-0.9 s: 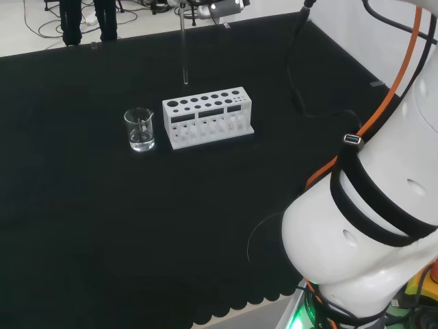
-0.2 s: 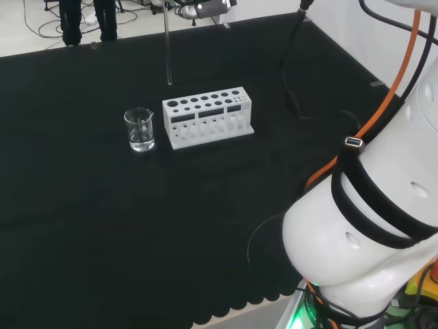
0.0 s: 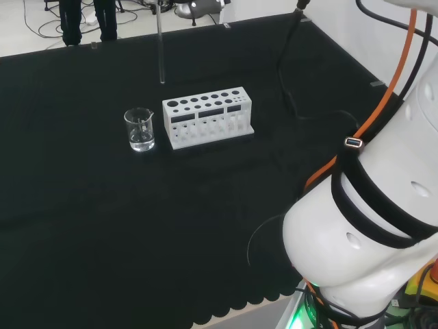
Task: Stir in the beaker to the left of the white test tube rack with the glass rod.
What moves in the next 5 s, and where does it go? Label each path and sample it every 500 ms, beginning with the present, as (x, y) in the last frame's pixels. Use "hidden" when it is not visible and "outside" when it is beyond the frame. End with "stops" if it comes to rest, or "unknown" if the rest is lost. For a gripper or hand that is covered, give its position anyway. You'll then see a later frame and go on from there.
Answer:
glass rod: (160, 41) (146, 46) (135, 53) (130, 61) (128, 69) (134, 78) (137, 85) (144, 89) (138, 97) (129, 105) (136, 101)
robot's hand: outside outside (131, 9) (125, 16) (124, 27) (133, 38) (134, 48) (143, 49) (140, 58) (124, 66) (120, 65)

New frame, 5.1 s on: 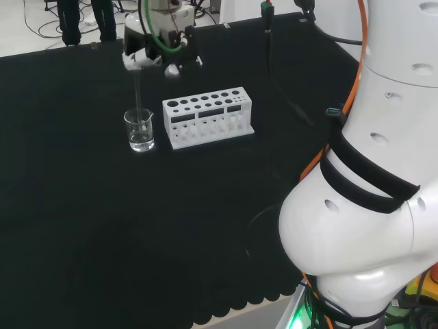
glass rod: (138, 100) (149, 95) (141, 97) (141, 97) (146, 96) (136, 98) (132, 97) (142, 94) (143, 101) (133, 99) (132, 95)
robot's hand: (134, 62) (151, 56) (140, 58) (136, 56) (148, 55) (134, 60) (129, 58) (140, 54) (142, 64) (131, 60) (130, 56)

